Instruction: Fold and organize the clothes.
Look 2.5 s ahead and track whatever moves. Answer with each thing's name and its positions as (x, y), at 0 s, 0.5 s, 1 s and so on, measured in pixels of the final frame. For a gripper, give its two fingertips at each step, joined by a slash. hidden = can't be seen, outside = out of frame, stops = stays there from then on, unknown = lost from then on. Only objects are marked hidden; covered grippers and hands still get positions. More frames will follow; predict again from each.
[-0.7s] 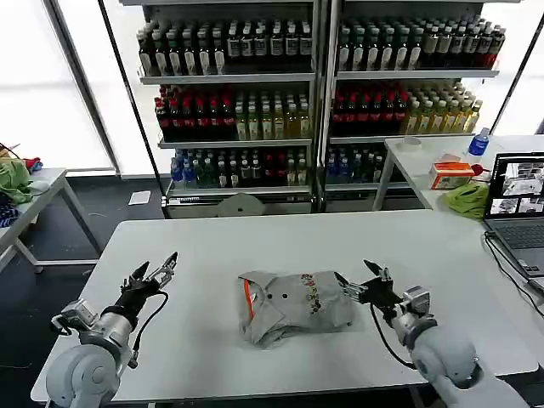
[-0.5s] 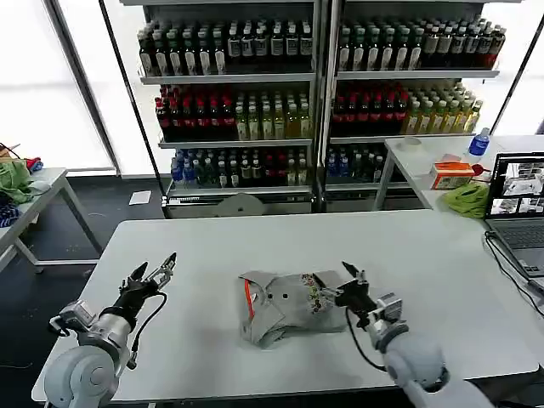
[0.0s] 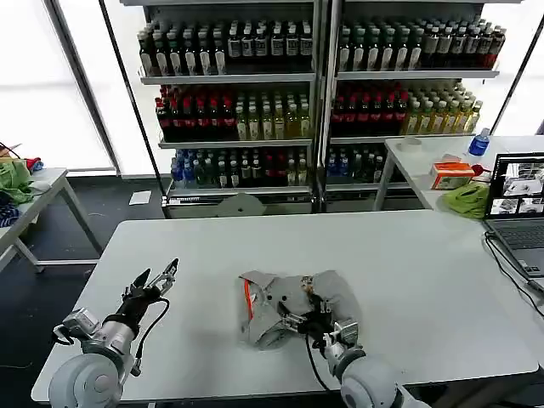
robot's left gripper: (153, 269)/(176, 259) (151, 270)/(174, 261) (148, 271)/(173, 264) (139, 269)/(167, 265) (132, 269)/(166, 270) (137, 278)/(175, 284)
robot's right gripper: (282, 297)/(307, 287) (279, 301)/(306, 292) (318, 255)/(348, 248) (347, 268)/(378, 259) (362, 281)/(393, 273) (354, 287)/(386, 278)

